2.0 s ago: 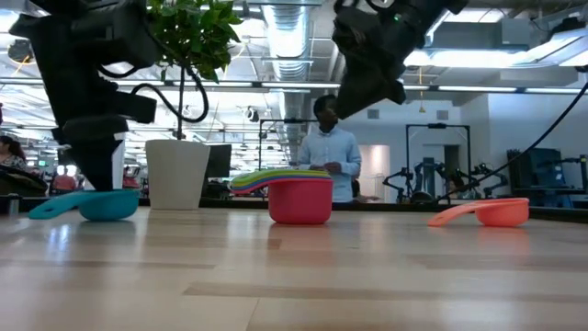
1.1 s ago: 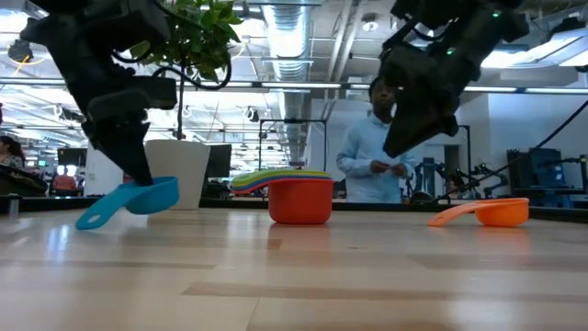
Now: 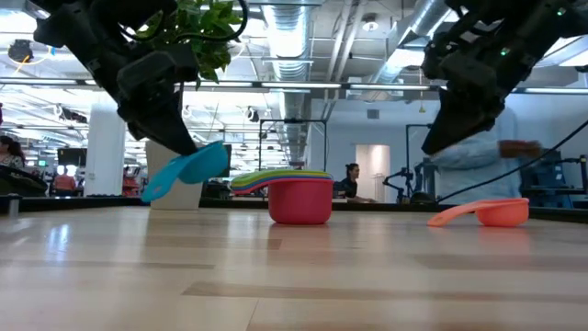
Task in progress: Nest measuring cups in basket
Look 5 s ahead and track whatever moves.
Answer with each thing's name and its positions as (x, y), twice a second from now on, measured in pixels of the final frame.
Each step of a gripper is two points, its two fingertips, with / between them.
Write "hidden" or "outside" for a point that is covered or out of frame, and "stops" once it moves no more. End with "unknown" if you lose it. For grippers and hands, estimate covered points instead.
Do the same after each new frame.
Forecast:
teal measuring cup: (193, 167) (229, 128) (271, 131) (294, 135) (289, 143) (284, 160) (286, 168) (287, 175) stops
robot's left gripper: (195, 155)/(195, 155) (225, 124)/(225, 124) (260, 105)/(260, 105) (288, 127)/(288, 127) (294, 131)/(294, 131) (291, 153)/(291, 153) (289, 151)/(290, 149) (293, 101)/(295, 96) (236, 73)/(238, 67) (226, 89)/(228, 84) (229, 97)/(231, 93)
robot's right gripper: (423, 152)/(426, 155) (440, 155)/(444, 160) (446, 131)/(450, 138) (450, 133)/(454, 140) (450, 134)/(454, 140) (452, 135)/(456, 142) (451, 135)/(455, 141) (484, 158)/(489, 163) (482, 151)/(487, 157) (500, 163)/(506, 166) (498, 164)/(504, 167)

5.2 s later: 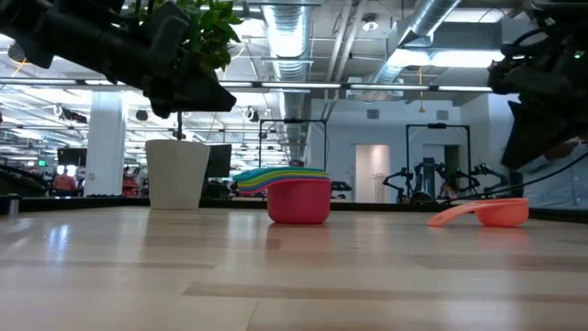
orange measuring cup: (490, 212) (490, 212) (490, 212) (424, 184) (358, 157) (303, 139) (294, 161) (288, 174) stops
robot's left gripper: (232, 106)/(235, 102) (231, 94)/(234, 90) (230, 99)/(233, 95) (232, 98)/(234, 93) (232, 100)/(233, 95) (230, 104)/(231, 100) (229, 106)/(230, 102) (229, 107)/(230, 102) (222, 156)/(224, 154) (241, 173)/(243, 171) (251, 166)/(253, 164)
robot's right gripper: (503, 166)/(509, 169) (503, 186)/(517, 184) (500, 211)/(506, 207) (466, 192)/(465, 191) (370, 128)/(370, 128) (298, 142)/(298, 142) (296, 149)/(294, 150) (300, 146)/(300, 149) (325, 161)/(324, 163) (308, 171)/(307, 172) (312, 157)/(311, 160)

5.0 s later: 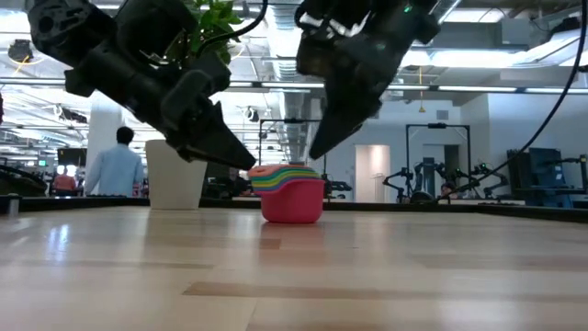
purple measuring cup: hidden hidden hidden hidden (564, 177) (365, 140) (299, 145) (293, 159) (290, 170) stops
robot's left gripper: (251, 166)/(253, 164) (250, 151)/(252, 146) (247, 112)/(252, 109) (247, 117)/(252, 113) (247, 117)/(252, 113) (245, 119)/(250, 115) (241, 124)/(246, 121) (242, 123)/(247, 120) (241, 124)/(246, 120) (229, 88)/(233, 84) (208, 90)/(211, 87)
robot's right gripper: (312, 157)/(311, 160) (452, 160)/(444, 165) outside outside outside (349, 131)/(351, 133) (310, 150)/(312, 152) (305, 160)/(308, 164) (297, 150)/(307, 162) (312, 91)/(324, 106) (381, 48)/(378, 63)

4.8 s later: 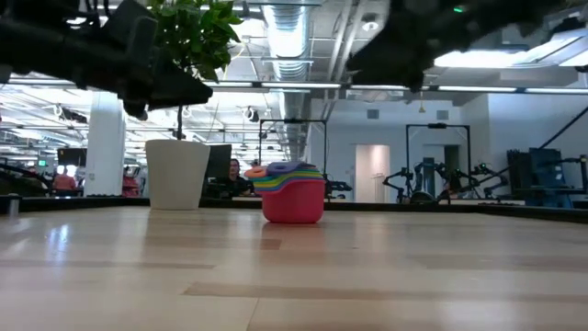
robot's left gripper: (210, 97)/(213, 93) (209, 71)/(212, 67) (197, 69)/(197, 67) (196, 59)/(196, 59) (211, 69)/(211, 69) (259, 107)/(273, 83) (275, 174)/(300, 143) (269, 187)/(293, 161) (273, 184)/(294, 159) stops
robot's right gripper: (344, 67)/(349, 82) (436, 30)/(425, 45) (479, 29)/(463, 43) (508, 16)/(486, 32) (489, 34)/(474, 51) (478, 37)/(464, 63) (470, 54)/(459, 83) (472, 55)/(461, 85) (476, 35)/(460, 64) (468, 47)/(456, 72) (453, 3)/(451, 31)

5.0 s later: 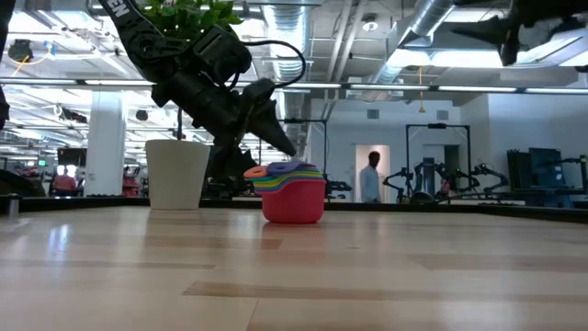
teal measuring cup: (288, 179) (288, 179) (288, 179) (287, 179) (286, 179) (286, 173) (290, 168) (276, 161) (250, 135) (173, 92) (37, 57)
orange measuring cup: (284, 176) (284, 176) (284, 176) (284, 176) (282, 176) (284, 170) (287, 163) (275, 154) (249, 127) (171, 83) (37, 47)
purple measuring cup: (290, 170) (290, 170) (290, 170) (290, 170) (290, 170) (286, 164) (288, 157) (275, 148) (249, 120) (171, 74) (38, 38)
large pink measuring cup: (292, 200) (292, 200) (292, 200) (292, 200) (291, 200) (293, 197) (296, 193) (282, 188) (257, 163) (181, 123) (44, 85)
dark blue measuring cup: (291, 193) (291, 193) (291, 193) (291, 193) (290, 193) (291, 189) (294, 185) (280, 179) (255, 153) (178, 112) (41, 75)
yellow measuring cup: (290, 188) (290, 188) (290, 188) (290, 188) (289, 188) (289, 183) (292, 179) (279, 172) (253, 146) (176, 105) (40, 69)
green measuring cup: (289, 184) (289, 184) (289, 184) (289, 184) (288, 184) (288, 179) (291, 174) (278, 166) (252, 140) (175, 98) (39, 63)
robot's left gripper: (274, 182)/(294, 155) (264, 192)/(287, 165) (264, 192)/(288, 165) (268, 190)/(294, 163) (276, 209)/(301, 181) (283, 200)/(293, 188) (284, 194)/(290, 188) (279, 189)/(285, 182) (262, 166)/(267, 158) (203, 135)/(208, 126) (51, 89)/(49, 76)
robot's right gripper: (453, 3)/(451, 31) outside/(430, 13) outside/(429, 13) outside/(429, 11) outside/(430, 9) outside/(430, 9) outside/(434, 22) (435, 2)/(435, 23) (437, 7)/(437, 26) (424, 11)/(425, 30) (401, 13)/(403, 33)

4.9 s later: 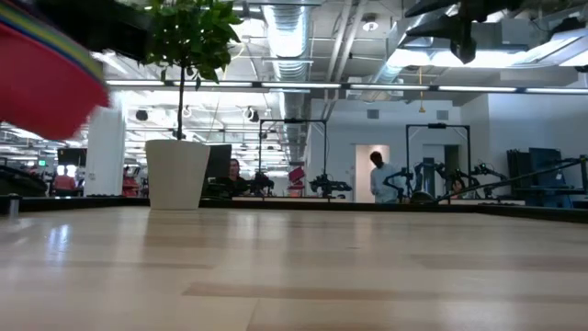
robot's left gripper: (84, 100)/(84, 88) outside outside outside outside (65, 53)/(65, 27) (246, 17)/(246, 16) (225, 32)/(225, 32) (183, 70)/(183, 70) (169, 64)/(169, 64) (162, 78)/(162, 78)
robot's right gripper: (405, 13)/(407, 32) (389, 17)/(392, 36) (383, 16)/(385, 35) (383, 13)/(386, 35) (385, 8)/(387, 30) outside/(411, 14) (426, 20)/(425, 21) outside (445, 19)/(445, 19) (460, 31)/(460, 31) (470, 44)/(470, 44)

